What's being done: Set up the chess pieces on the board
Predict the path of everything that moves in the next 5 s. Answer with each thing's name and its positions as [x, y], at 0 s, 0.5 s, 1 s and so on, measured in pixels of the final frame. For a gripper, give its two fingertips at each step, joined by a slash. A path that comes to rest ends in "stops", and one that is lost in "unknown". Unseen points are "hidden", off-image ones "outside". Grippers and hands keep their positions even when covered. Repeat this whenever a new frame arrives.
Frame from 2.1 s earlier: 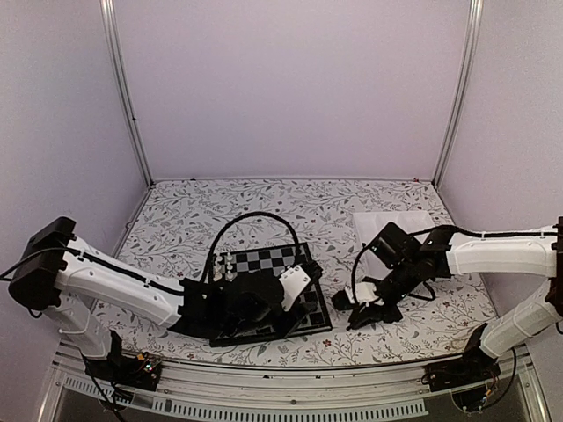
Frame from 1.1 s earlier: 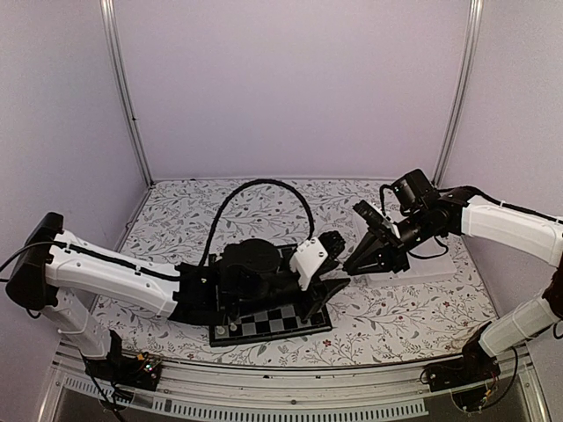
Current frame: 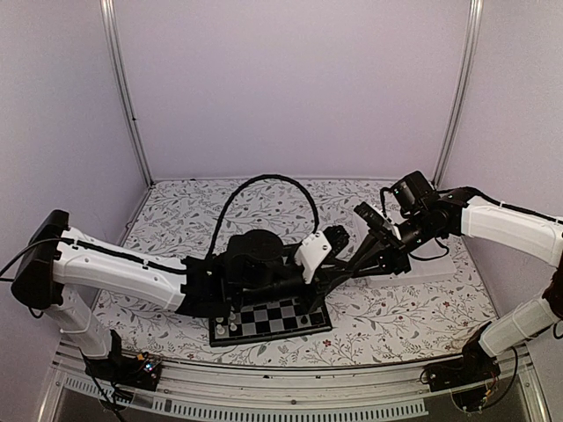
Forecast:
black pawn: [347, 271] [349, 271] hidden hidden [286, 259] [286, 260] hidden hidden hidden hidden hidden
robot's left gripper: [345, 264]/[350, 272] [347, 266]/[350, 271] [306, 245]/[310, 249] [287, 238]/[290, 241] [288, 243]/[291, 245] [283, 250]/[290, 255] [284, 259]/[289, 262] [287, 255]/[290, 256] [286, 251]/[293, 255] [289, 248]/[294, 251] [286, 246]/[289, 248]
robot's right gripper: [350, 274]/[348, 270] [351, 275]/[347, 269] [372, 251]/[365, 238] [371, 251]/[369, 238] [369, 255]/[368, 244] [368, 257]/[368, 246] [368, 258]/[368, 247] [368, 260]/[367, 249] stops

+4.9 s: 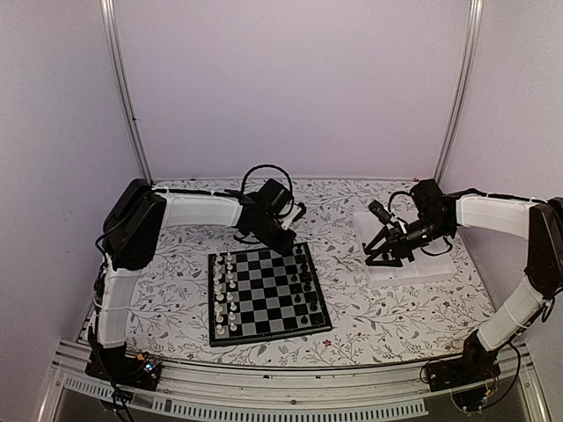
black pawn: [364, 245] [364, 245] [364, 245] [364, 245] [364, 245] [360, 247] [355, 248] [354, 250] [355, 254] [356, 251] [358, 228]
larger black chess piece: [385, 258] [385, 258] [385, 258] [385, 258] [385, 258] [381, 259] stops
robot's left gripper: [287, 246]/[291, 248] [285, 247]/[288, 249] [280, 247]/[287, 251] [278, 216]/[288, 223] [295, 226]/[304, 235] [296, 224]/[306, 233] [298, 229]/[308, 238] [296, 238]/[306, 246] [294, 239]/[304, 248] [295, 239]/[305, 247] [312, 221]/[322, 224]
robot's right gripper: [368, 262]/[367, 252] [368, 262]/[366, 252] [367, 240]/[367, 228] [386, 183]/[390, 171] [375, 237]/[374, 226] [364, 251]/[362, 240] [352, 254]/[350, 243] [356, 258]/[354, 249] [363, 262]/[361, 254] [363, 258]/[362, 255] [361, 221]/[361, 217]

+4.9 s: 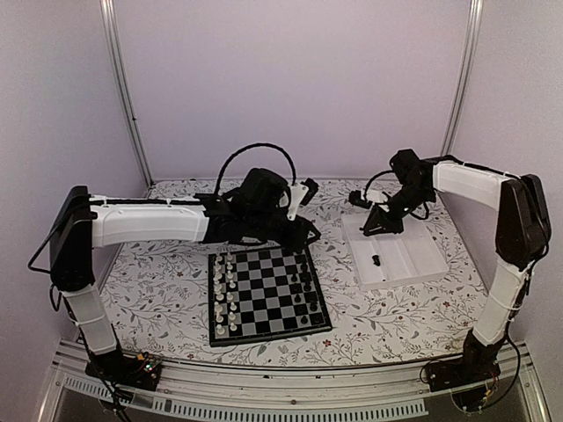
black pawn: [362, 229] [348, 224] [343, 222] [343, 222] [341, 226] [308, 243] hidden hidden hidden hidden hidden
robot's left gripper: [307, 229]/[318, 235] [327, 212]/[334, 213] [335, 222]/[339, 221] [340, 223]/[342, 222] [341, 223]/[342, 223] [304, 223]/[305, 224] [279, 257]/[280, 258] [289, 257]/[290, 258] [290, 258]/[291, 259] [287, 258]/[291, 261] [280, 254]/[289, 259]
robot's right gripper: [365, 234]/[365, 230] [348, 226]/[347, 222] [347, 226]/[346, 222] [346, 227]/[345, 223] [346, 230]/[344, 221] [374, 220]/[375, 205] [376, 229]/[381, 215] [377, 232]/[382, 218] [376, 234]/[382, 219] [376, 236]/[381, 222] [383, 241]/[387, 224]

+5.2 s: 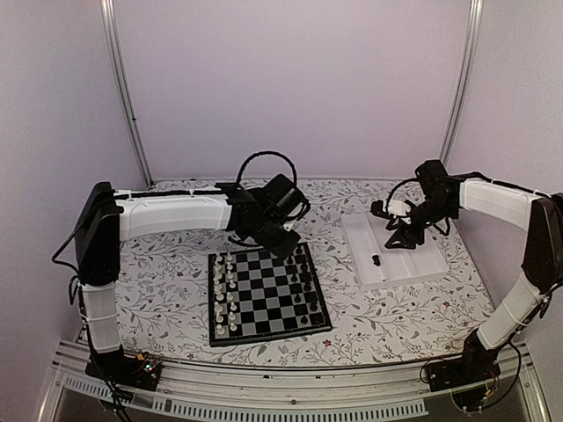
white plastic tray: [394, 250] [396, 250] [397, 250] [398, 250] [398, 250] [400, 250] [398, 250] [390, 259] stops
larger black chess piece: [376, 260] [378, 261] [378, 261] [381, 267] [381, 268] [384, 268] [379, 270] [354, 288] [350, 290] stops
robot's left gripper: [283, 244]/[292, 250] [287, 249]/[297, 256] [284, 252]/[294, 259] [283, 256]/[292, 263] [285, 255]/[295, 262] [286, 255]/[295, 262] [286, 256]/[296, 263] [286, 257]/[296, 265] [283, 262]/[292, 269] [282, 259]/[292, 266] [286, 255]/[296, 262]
robot's right gripper: [386, 246]/[388, 229] [375, 255]/[372, 240] [377, 263]/[374, 254] [377, 265]/[376, 262] [376, 267]/[376, 260] [381, 270]/[380, 263] [370, 275]/[370, 271] [353, 293]/[352, 288] [361, 276]/[359, 265] [349, 287]/[349, 275] [351, 297]/[353, 285]

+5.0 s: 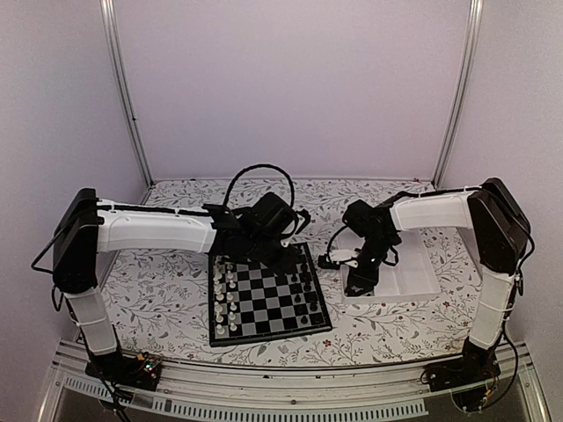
larger black chess piece: [349, 290] [351, 288] [353, 286] [352, 285] [352, 286] [346, 268] [343, 263] [342, 264] [339, 264] [337, 234] [339, 220]
robot's left gripper: [286, 255]/[296, 262] [287, 255]/[297, 262] [300, 252]/[310, 257] [297, 258]/[307, 262] [302, 256]/[311, 260] [313, 256]/[323, 258] [329, 262]/[337, 263] [336, 262]/[342, 262] [337, 261]/[340, 261] [328, 228]/[331, 228] [331, 215]/[334, 216]
robot's right gripper: [351, 297]/[353, 285] [355, 289]/[356, 283] [354, 276]/[355, 268] [357, 290]/[358, 278] [356, 288]/[356, 284] [351, 267]/[352, 263] [345, 265]/[346, 261] [344, 268]/[345, 264] [344, 268]/[345, 253] [350, 213]/[350, 207] [348, 218]/[344, 220]

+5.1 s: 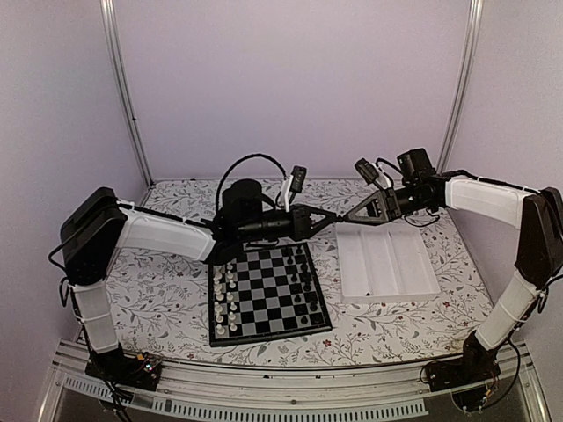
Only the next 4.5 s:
larger black chess piece: [340, 219] [340, 216] [343, 213] [345, 210] [345, 210] [334, 205] [310, 235] [307, 243] [305, 251] [304, 256]
robot's left gripper: [332, 216]/[335, 217] [333, 214]/[336, 215] [336, 209]/[339, 210] [339, 207]/[342, 208] [340, 209]/[343, 210] [298, 191]/[309, 196] [231, 198]/[251, 203] [218, 201]/[238, 205] stops
robot's right gripper: [348, 218]/[344, 220] [347, 217]/[344, 219] [347, 215]/[345, 217] [348, 213]/[346, 214] [346, 214]/[345, 214] [335, 205]/[336, 204] [313, 236]/[313, 235] [308, 250]/[308, 249] [307, 255]/[307, 253] [304, 260]/[304, 258]

